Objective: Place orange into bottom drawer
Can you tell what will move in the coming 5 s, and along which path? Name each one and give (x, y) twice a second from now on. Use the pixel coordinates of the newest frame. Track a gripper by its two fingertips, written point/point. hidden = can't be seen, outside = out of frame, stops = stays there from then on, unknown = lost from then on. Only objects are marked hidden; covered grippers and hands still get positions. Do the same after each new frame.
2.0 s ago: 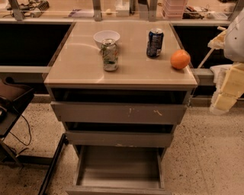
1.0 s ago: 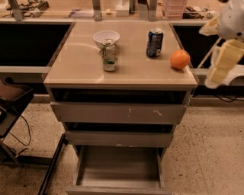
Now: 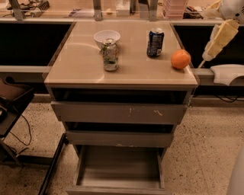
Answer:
orange: (180, 59) (180, 59) (180, 59) (180, 59) (180, 59) (180, 59) (180, 59) (180, 59) (179, 60) (178, 60) (189, 54)
robot gripper: (206, 58)/(202, 14) (203, 57)/(200, 13) (201, 58)/(199, 17) (188, 62)/(187, 28) (177, 64)/(177, 34) (178, 68)/(181, 39) (176, 69)/(180, 43) (173, 72)/(178, 47) (172, 70)/(177, 49) (170, 68)/(177, 50) (180, 62)/(185, 46)

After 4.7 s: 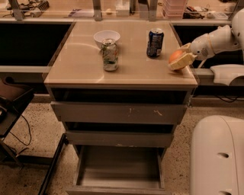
orange: (178, 60) (194, 52) (222, 30) (242, 8) (242, 10) (240, 22) (230, 39) (220, 81) (215, 89) (190, 111) (173, 127)
robot gripper: (170, 67)/(177, 50) (184, 60)/(189, 43) (208, 41)/(214, 23) (230, 19)/(239, 2) (230, 20)/(240, 4) (221, 33)/(234, 10) (202, 52)/(224, 18) (194, 91)/(215, 61) (190, 98)/(210, 70) (171, 119)/(188, 96) (159, 134)/(173, 113)

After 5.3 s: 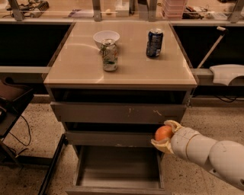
orange: (165, 135) (163, 145) (162, 153) (162, 160) (161, 165) (159, 170) (158, 175) (149, 176) (140, 176) stops
robot gripper: (152, 142)/(165, 123) (152, 151)/(164, 135) (152, 159)/(163, 144) (153, 165)/(163, 151) (153, 171)/(163, 157) (152, 175)/(161, 163) (151, 180)/(160, 168) (143, 181)/(150, 169) (134, 182)/(141, 170) stops

